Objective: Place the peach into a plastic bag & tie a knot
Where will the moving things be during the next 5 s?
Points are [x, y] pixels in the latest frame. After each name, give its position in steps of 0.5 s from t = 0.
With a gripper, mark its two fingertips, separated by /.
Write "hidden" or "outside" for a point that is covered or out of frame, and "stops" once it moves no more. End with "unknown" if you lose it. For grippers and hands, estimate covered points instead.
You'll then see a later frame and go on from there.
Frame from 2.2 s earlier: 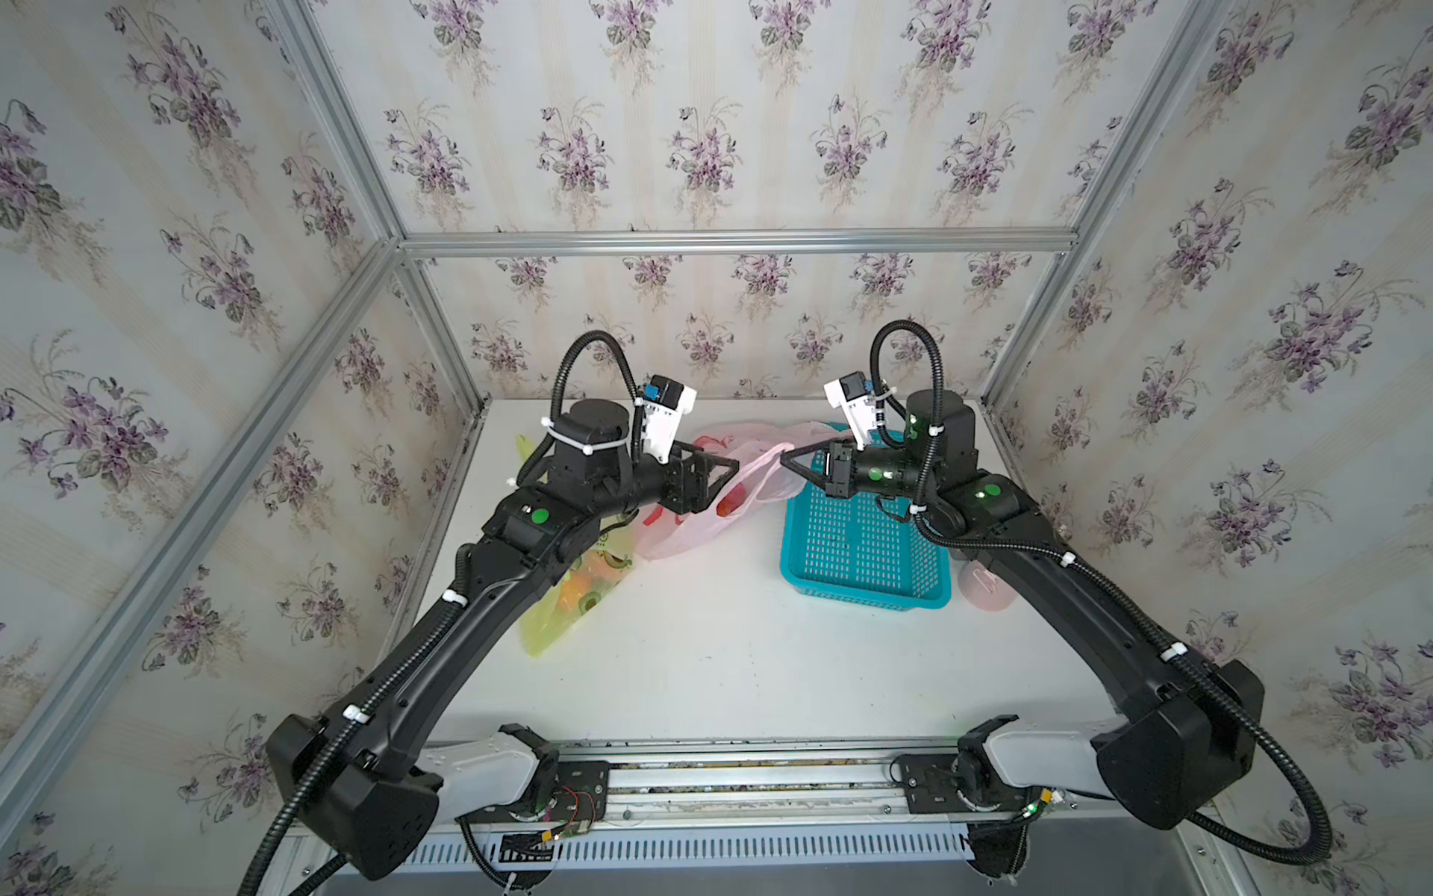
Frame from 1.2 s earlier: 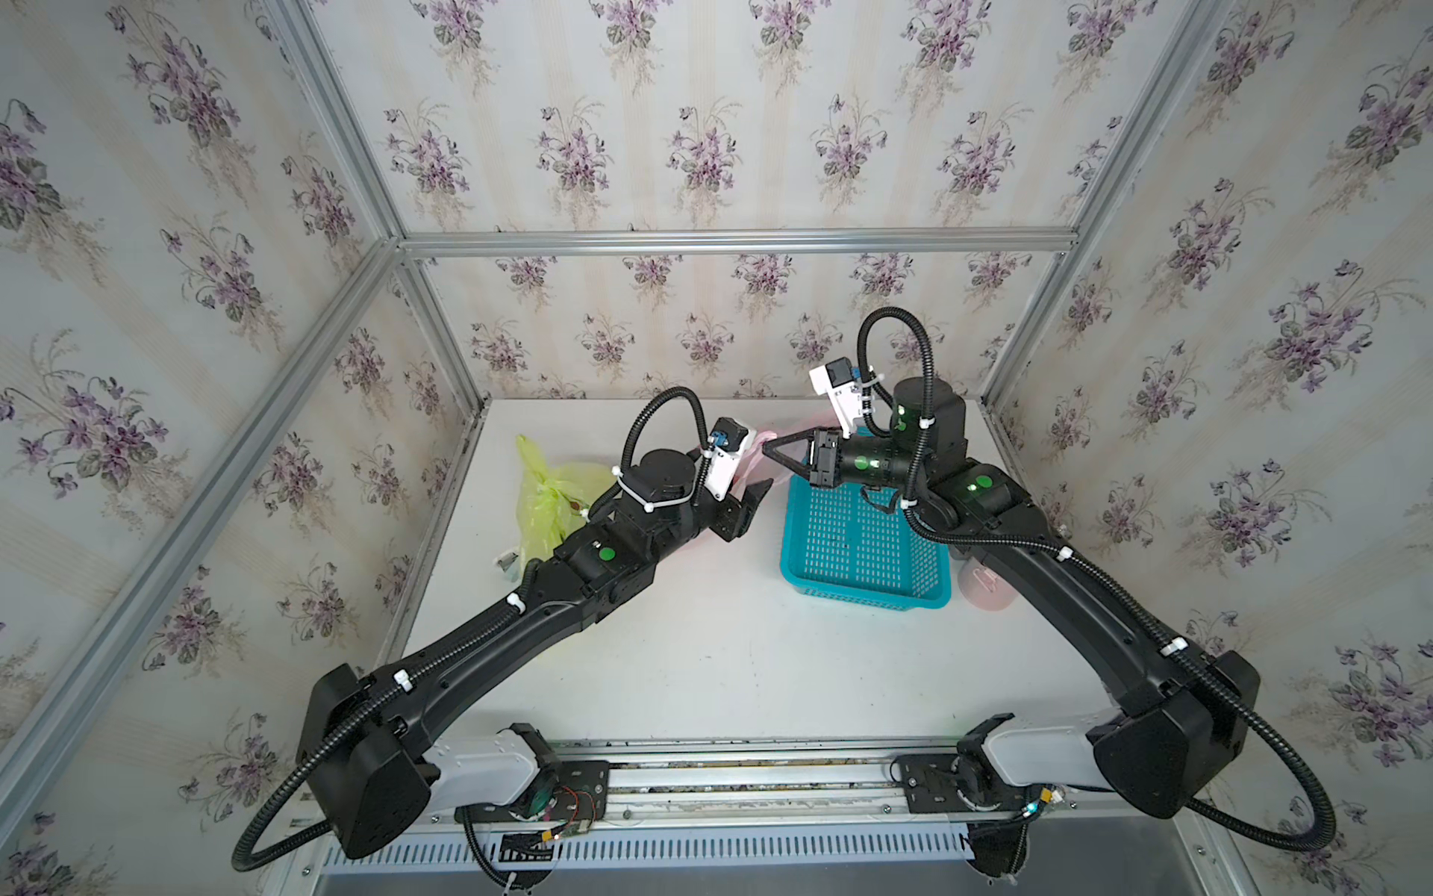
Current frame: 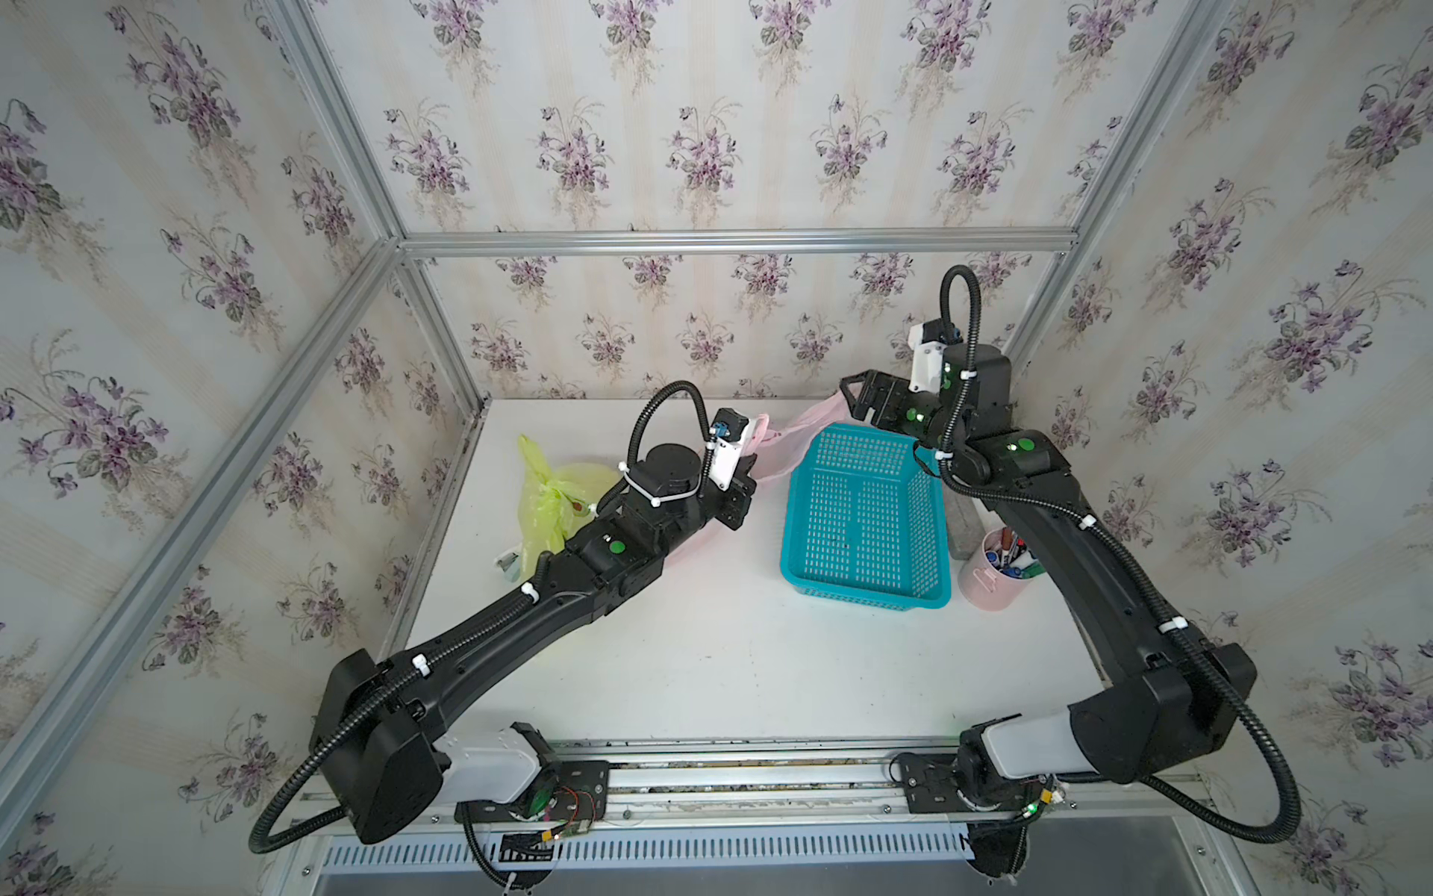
pink plastic bag: [716, 484] [718, 492] [721, 518] [724, 544] [719, 562] [683, 516] [685, 535] [694, 540] stops
robot's left gripper: [754, 457]/[754, 457] [752, 455]/[753, 455] [718, 436]/[719, 437] [740, 466]/[741, 467] [739, 472]/[740, 473] [667, 416]/[668, 417] [709, 467]/[709, 468] [714, 476]/[714, 476] [714, 478]/[715, 479] [680, 478]/[709, 501] [679, 441]/[719, 460]
robot's right gripper: [845, 382]/[890, 394] [849, 380]/[852, 381] [769, 392]/[771, 391] [727, 448]/[728, 447] [725, 438]/[726, 437] [750, 435]/[751, 435] [742, 440]/[774, 429] [711, 410]/[735, 400] [705, 412]/[706, 412] [713, 399]/[714, 399] [708, 389]/[709, 389]

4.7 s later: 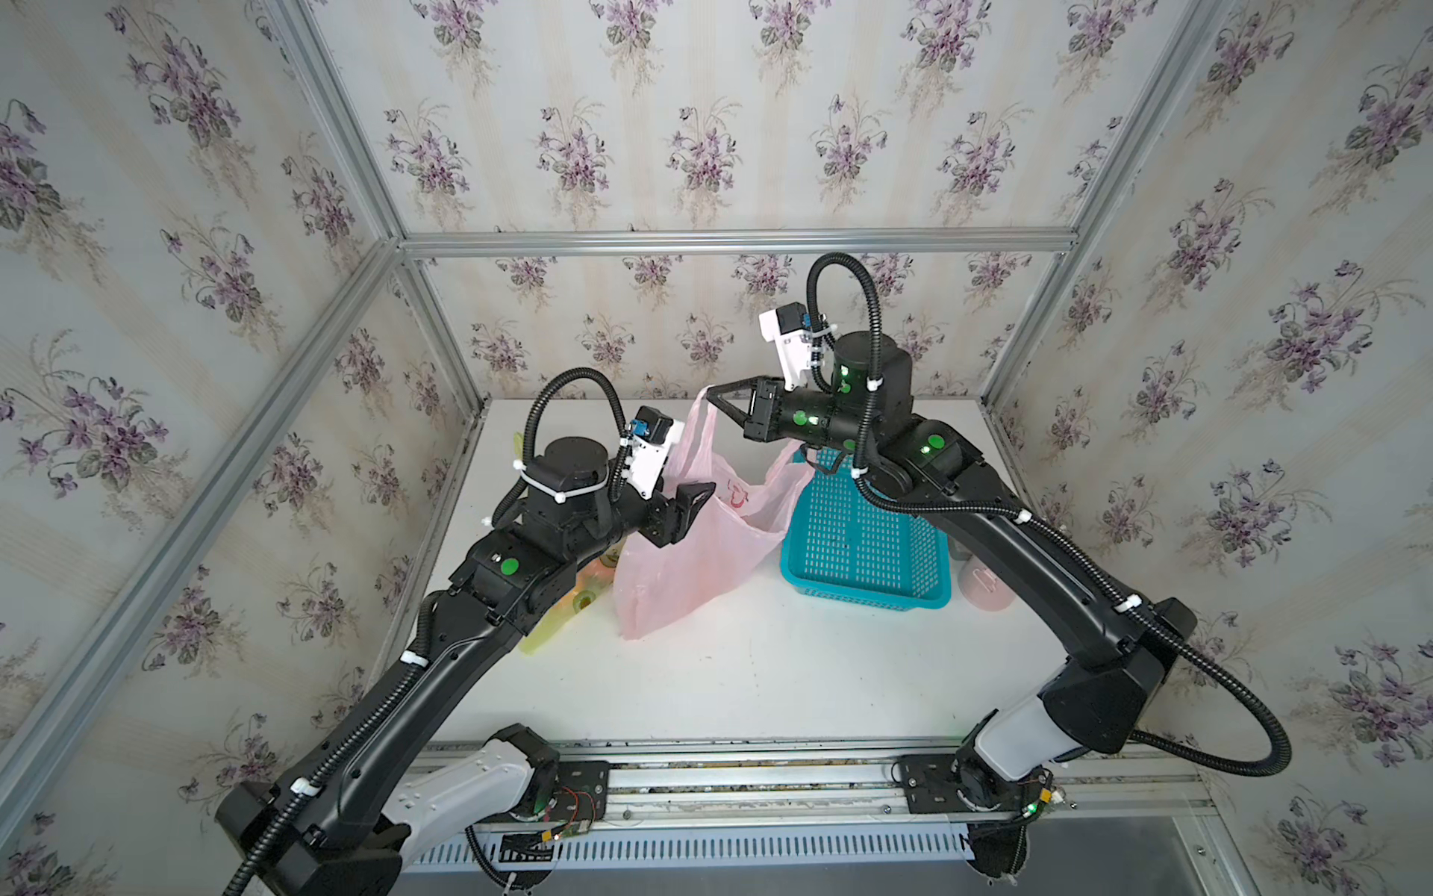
pink plastic bag: [696, 538] [702, 532] [705, 525] [699, 523] [698, 525] [698, 530] [711, 572] stops
robot's left gripper: [679, 463]/[713, 486] [678, 432]/[713, 443] [677, 440]/[684, 442] [685, 440]/[686, 440] [686, 442]/[687, 442] [710, 453]/[710, 453] [724, 490]/[724, 490] [722, 483]/[740, 501] [725, 483]/[742, 500] [732, 470]/[750, 489] [741, 475]/[755, 491]
robot's right gripper: [710, 393]/[711, 393] [705, 391]/[706, 391] [711, 390]/[712, 390] [767, 373]/[805, 366] [781, 430]/[819, 420] [771, 421]/[772, 420] [721, 440]/[723, 440] [715, 445]/[716, 444] [718, 452]/[719, 452] [728, 468]/[729, 467] [731, 473]/[732, 473]

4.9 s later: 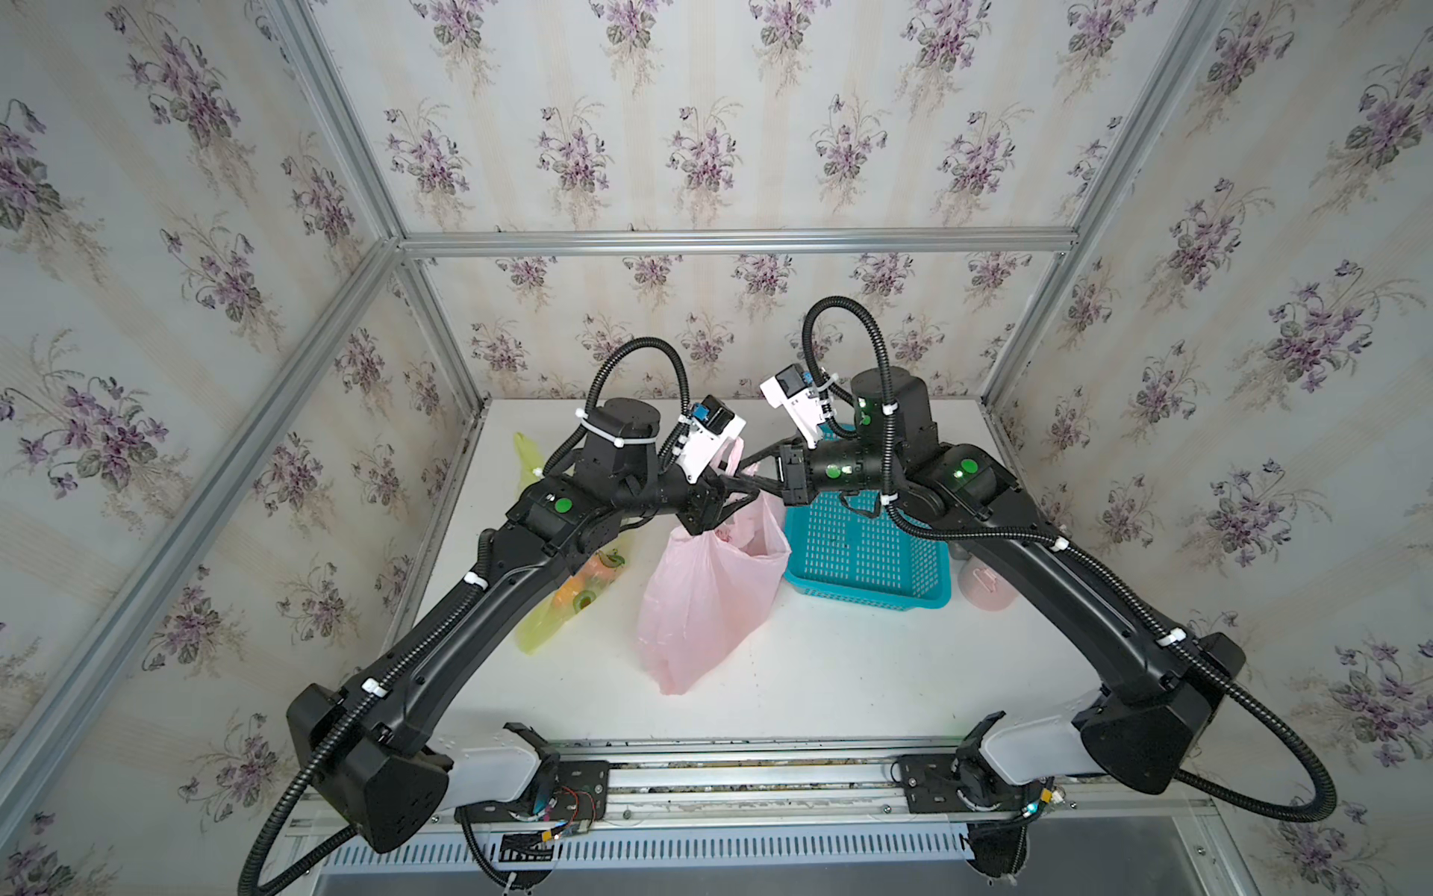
robot's right gripper: [731, 473]/[732, 472] [734, 472]/[741, 469] [763, 447]/[773, 443] [741, 432]/[749, 429] [725, 438]/[726, 437] [751, 429]/[751, 429] [766, 439]/[767, 439] [787, 442]/[787, 442] [791, 437]/[793, 437] [769, 511]/[770, 511] [742, 512]/[742, 512]

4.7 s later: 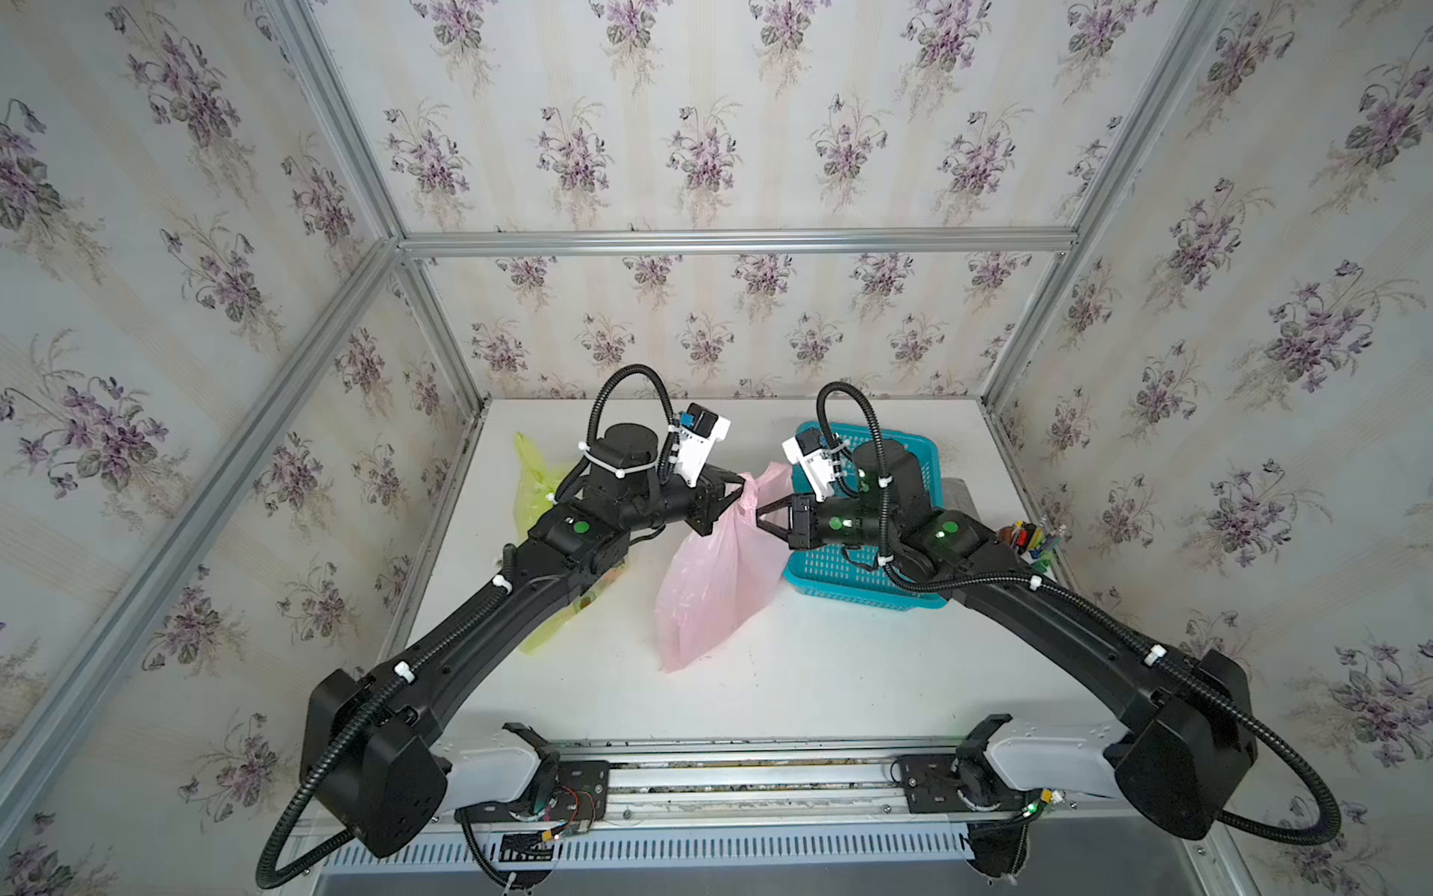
robot's left gripper: [749, 482]/[749, 483] [744, 485]/[746, 486] [731, 486]/[731, 486] [737, 488]/[738, 488] [733, 486]/[738, 489] [709, 483]/[730, 493] [699, 492]/[722, 503] stops
robot's right gripper: [752, 516]/[753, 516] [737, 512]/[738, 512] [732, 518]/[733, 518] [719, 514]/[719, 515] [718, 490]/[719, 490] [713, 490]/[714, 491] stops

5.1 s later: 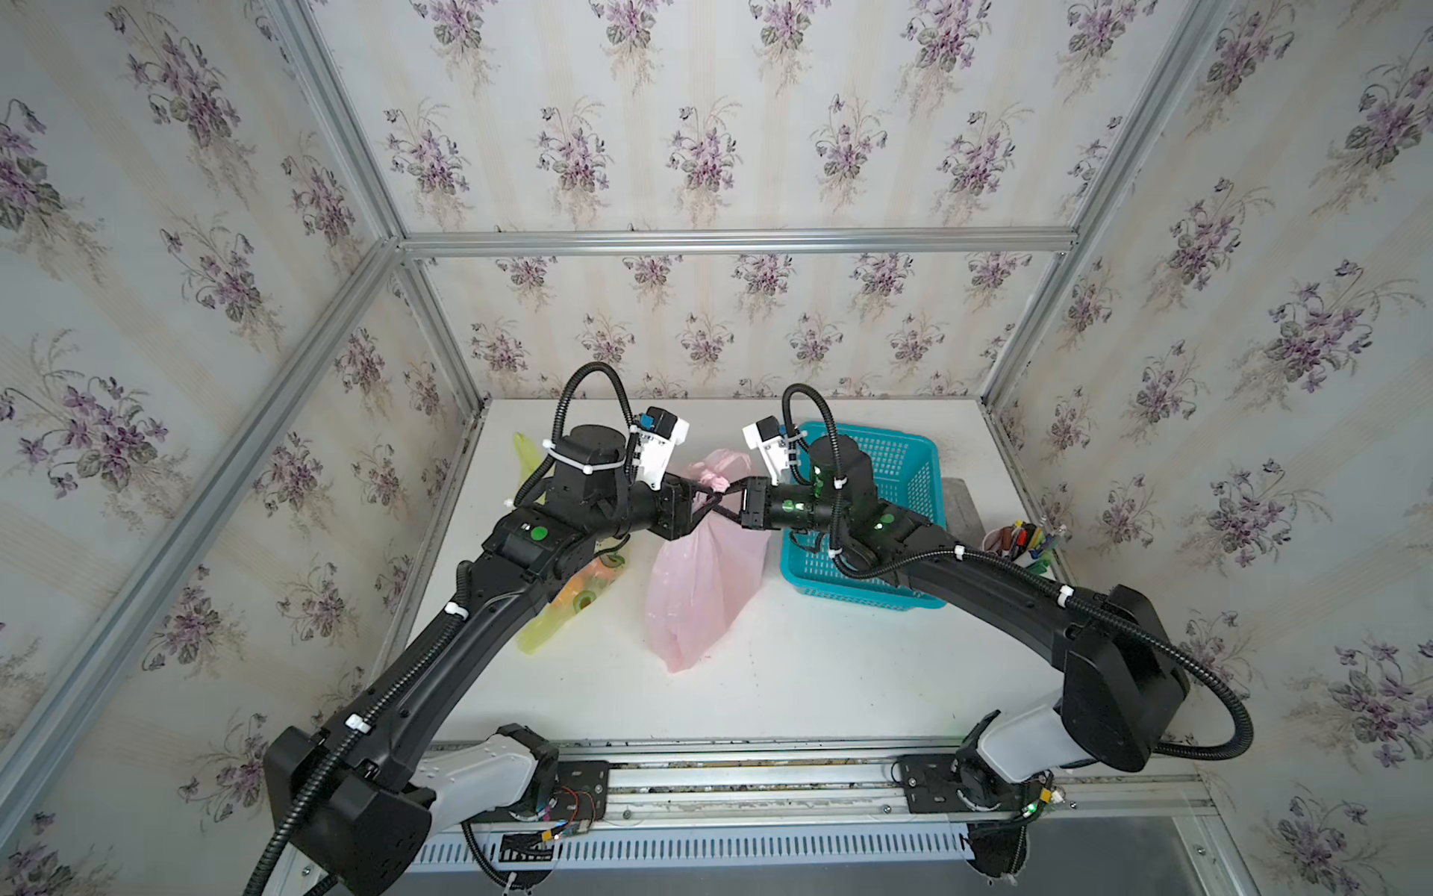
robot's left gripper: [700, 487]/[720, 495] [703, 481]/[720, 487] [711, 484]/[712, 484] [729, 467]/[729, 467] [740, 481]/[740, 481] [739, 491]/[739, 491] [738, 492]/[738, 493] [739, 489]/[739, 490] [733, 482]/[739, 493] [711, 488]/[725, 500] [709, 496]/[714, 500]
robot's right gripper: [702, 500]/[703, 500] [698, 508]/[698, 508] [702, 505]/[703, 505] [765, 495]/[783, 474] [738, 483]/[754, 444] [717, 510]/[718, 479] [717, 515]/[715, 499] [711, 508]/[707, 495] [714, 507]/[714, 505] [719, 494]/[720, 493] [726, 474]/[727, 473]

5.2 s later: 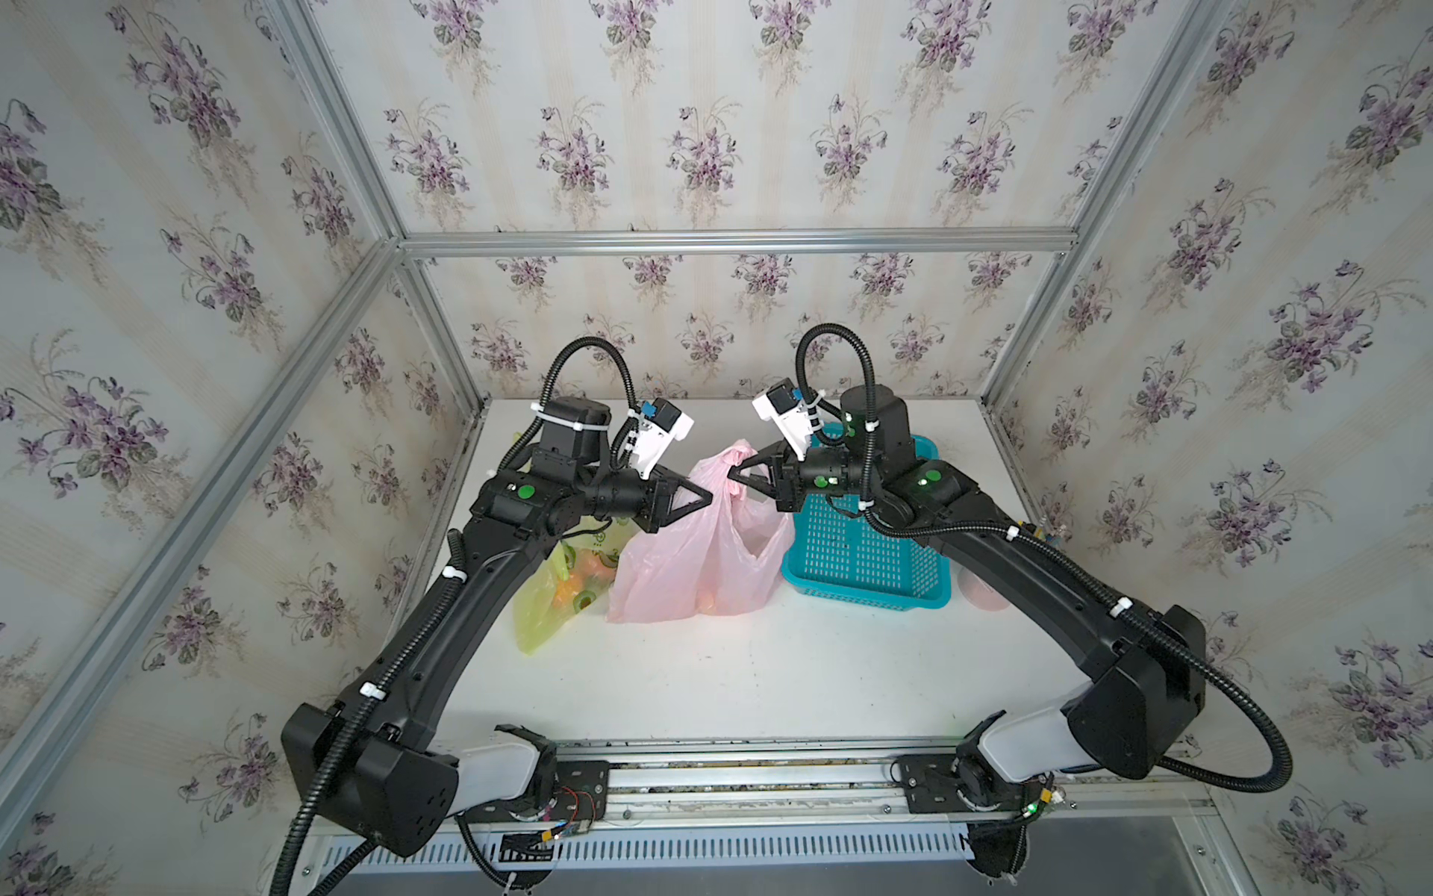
pink plastic bag: [701, 549] [702, 552] [704, 552] [707, 552] [715, 550] [726, 543] [734, 539] [727, 545] [720, 554] [732, 537] [732, 538]
robot's left gripper: [709, 497]/[710, 498] [709, 491]/[710, 492] [709, 491]/[710, 492] [713, 494]/[714, 495] [733, 505]/[734, 506] [726, 500]/[738, 509] [729, 500]/[743, 511] [712, 490]/[731, 505] [680, 491]/[688, 497] [736, 496]/[737, 496] [741, 488]/[744, 491]
robot's right gripper: [728, 471]/[729, 470] [730, 473]/[731, 472] [733, 469]/[736, 466] [734, 465]/[736, 463] [732, 451]/[733, 450] [722, 457]/[722, 456] [713, 445]/[713, 444] stops

